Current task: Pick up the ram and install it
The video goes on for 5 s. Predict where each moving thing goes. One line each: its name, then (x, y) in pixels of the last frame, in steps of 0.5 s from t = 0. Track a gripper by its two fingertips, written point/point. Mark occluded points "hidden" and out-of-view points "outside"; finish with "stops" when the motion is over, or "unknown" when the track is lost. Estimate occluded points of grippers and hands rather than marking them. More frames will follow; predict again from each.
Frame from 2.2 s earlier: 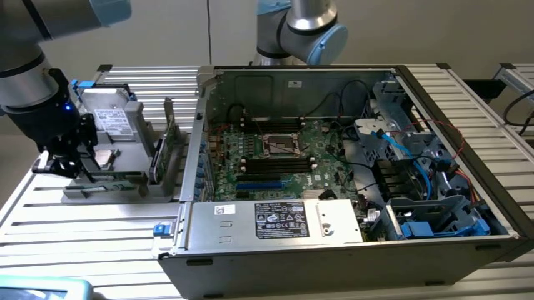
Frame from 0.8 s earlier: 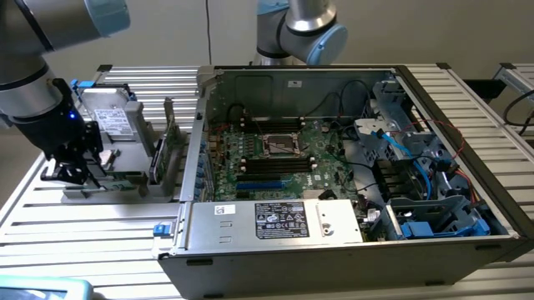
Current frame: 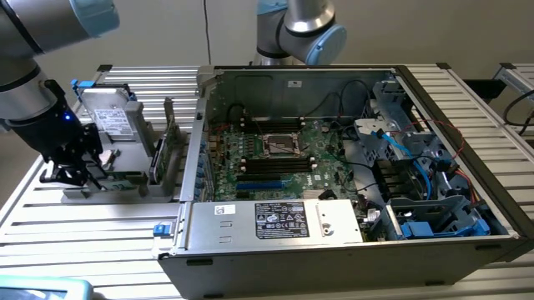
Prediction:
green RAM stick: (100, 187) (100, 187) (100, 187) (100, 187) (100, 187) (100, 187) (100, 187) (99, 187) (98, 185) (95, 182) (89, 178)
gripper: (102, 179)/(96, 190) (101, 180)/(96, 191) (104, 181)/(98, 192) (105, 181)/(100, 192) (103, 183)/(98, 191) (102, 183)/(98, 190) (100, 184)/(97, 190) (98, 186)/(98, 187) (97, 186)/(97, 187) (93, 181)/(93, 182) (87, 176)/(87, 177)

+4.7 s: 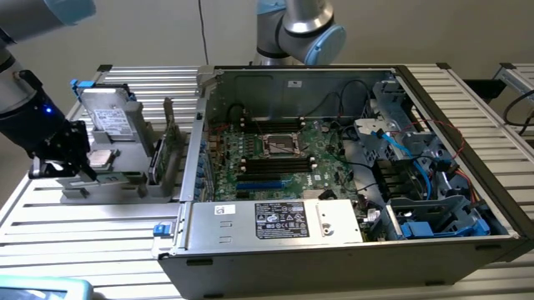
green RAM stick: (93, 180) (86, 176) (79, 172) (73, 172) (68, 165) (63, 157) (59, 149) (55, 141) (51, 133) (51, 126) (54, 118)
gripper: (91, 179)/(90, 180) (85, 174)/(84, 175) (78, 171)/(77, 172) (71, 169)/(71, 171) (66, 164)/(66, 165) (64, 155)/(63, 156) (58, 147)/(57, 148) (52, 139)/(51, 140) (49, 130)/(48, 132) (52, 122)/(51, 123) (56, 114)/(55, 115)

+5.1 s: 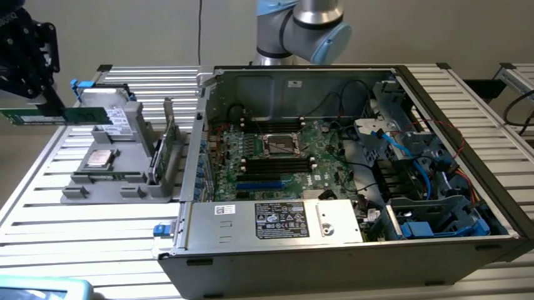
green RAM stick: (55, 117) (58, 107) (61, 97) (65, 87) (70, 76) (87, 72) (107, 71) (128, 71) (149, 70) (170, 69) (191, 69)
gripper: (57, 112)/(56, 114) (60, 103)/(59, 104) (64, 94)/(63, 95) (67, 83)/(66, 85) (73, 70)/(72, 72) (91, 66)/(90, 67) (112, 65)/(111, 67) (133, 66)/(132, 67) (154, 65)/(153, 67) (175, 64)/(175, 66) (196, 64)/(195, 65)

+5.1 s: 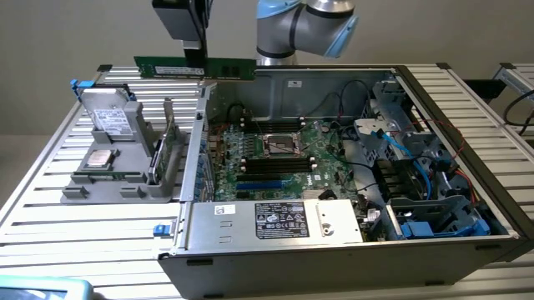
green RAM stick: (195, 68) (216, 68) (237, 67) (257, 67) (276, 69) (291, 72) (295, 75) (297, 79) (295, 82) (294, 86) (292, 89)
gripper: (200, 64)/(200, 65) (220, 63)/(220, 64) (241, 63)/(241, 64) (261, 63)/(261, 64) (280, 64)/(281, 65) (296, 67)/(296, 69) (300, 72)/(300, 73) (298, 76)/(299, 77) (297, 80)/(297, 81) (295, 83)/(295, 84) (294, 86)/(294, 87)

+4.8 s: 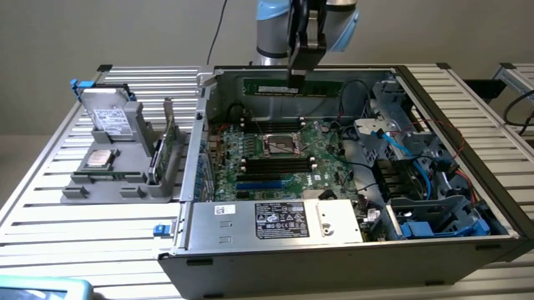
green RAM stick: (293, 88) (292, 90) (290, 93) (289, 95) (288, 98) (286, 100) (284, 104) (281, 107) (277, 110) (277, 113) (277, 117)
gripper: (294, 84)/(295, 86) (293, 87)/(293, 88) (292, 90)/(292, 91) (291, 93)/(291, 94) (289, 95)/(289, 96) (288, 98)/(288, 99) (286, 102)/(286, 103) (282, 105)/(282, 106) (279, 107)/(279, 109) (278, 110)/(278, 111) (278, 114)/(278, 115)

